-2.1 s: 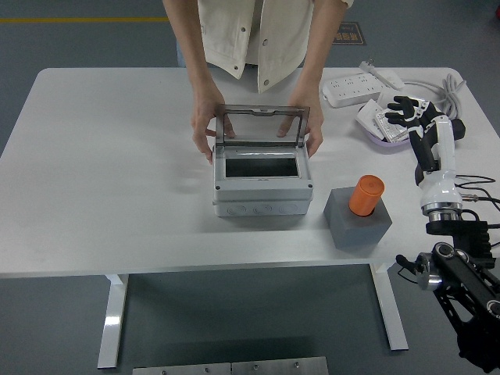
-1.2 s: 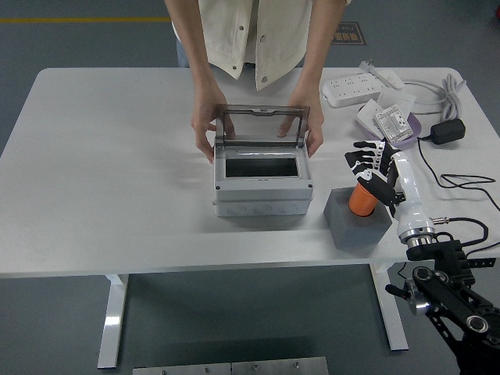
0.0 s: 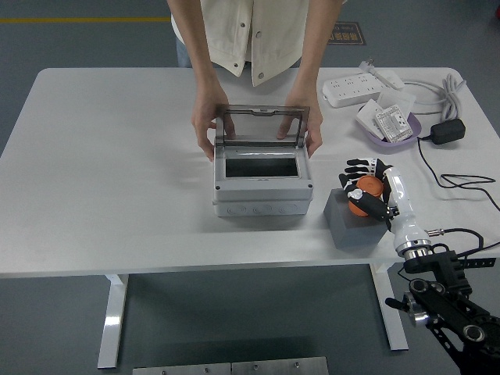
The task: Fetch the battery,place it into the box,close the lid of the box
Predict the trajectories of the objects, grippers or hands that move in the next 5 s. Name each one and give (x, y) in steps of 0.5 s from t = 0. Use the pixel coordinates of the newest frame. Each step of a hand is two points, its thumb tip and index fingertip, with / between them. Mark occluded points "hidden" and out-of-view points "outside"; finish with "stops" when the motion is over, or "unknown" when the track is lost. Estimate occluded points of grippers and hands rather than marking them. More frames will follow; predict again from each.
orange cylindrical battery: (366, 195) (368, 196) (368, 196) (369, 196) (369, 196) (369, 194) (370, 170) (357, 151) (327, 148) (287, 145) (272, 146)
robot hand: (341, 176)/(347, 162) (350, 187)/(350, 166) (351, 190)/(349, 171) (352, 188)/(350, 173) (351, 186)/(350, 172) (350, 180)/(349, 167) (349, 155)/(347, 142) (332, 143)/(328, 130) (299, 148)/(295, 137) (261, 151)/(255, 139) (247, 155)/(241, 143)

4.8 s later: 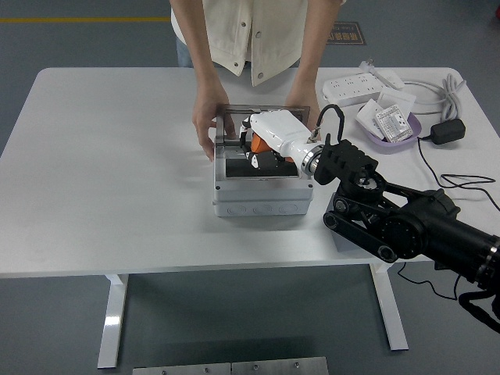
orange cylindrical battery: (273, 146) (270, 145) (261, 148) (263, 148) (263, 164) (246, 175) (250, 175) (252, 179) stops
transparent hinged lid: (262, 126) (262, 126) (262, 126) (262, 126) (262, 126) (262, 126) (262, 126) (263, 129) (263, 129) (264, 132) (264, 151)
robot hand: (248, 155)/(241, 143) (247, 155)/(240, 143) (237, 157)/(230, 145) (236, 157)/(230, 142) (226, 159)/(232, 140) (227, 142)/(238, 125) (235, 113)/(246, 96) (241, 86)/(255, 73) (245, 112)/(260, 101) (235, 119)/(256, 112) (231, 139)/(256, 133)

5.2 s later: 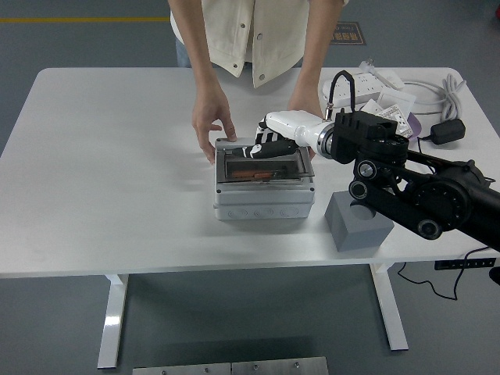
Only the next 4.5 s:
transparent hinged lid: (264, 162) (263, 164) (263, 163) (263, 162) (263, 162) (263, 162) (264, 161) (254, 118) (240, 40) (241, 23)
gray box top cover: (264, 172) (264, 172) (264, 170) (264, 170) (264, 170) (264, 170) (264, 169) (254, 127) (234, 60) (227, 54)
robot hand: (232, 152)/(257, 144) (236, 158)/(259, 148) (267, 125)/(285, 121) (337, 95)/(334, 100) (398, 89)/(375, 101) (407, 101)/(382, 114) (403, 105)/(379, 118) (405, 103)/(381, 115) (410, 102)/(386, 114) (413, 101)/(389, 112)
human hand on the left: (234, 140)/(213, 162) (234, 140)/(213, 162) (233, 139)/(213, 162) (233, 138)/(213, 161) (233, 138)/(213, 161) (233, 138)/(213, 162) (232, 140)/(213, 168) (217, 105)/(202, 135) (191, 40)/(181, 61) (183, 28)/(177, 41)
human hand on the right: (281, 140)/(310, 159) (281, 140)/(310, 159) (281, 137)/(310, 157) (281, 137)/(310, 156) (281, 137)/(310, 156) (281, 137)/(310, 156) (280, 138)/(312, 162) (272, 102)/(304, 131) (257, 35)/(273, 61) (249, 20)/(251, 42)

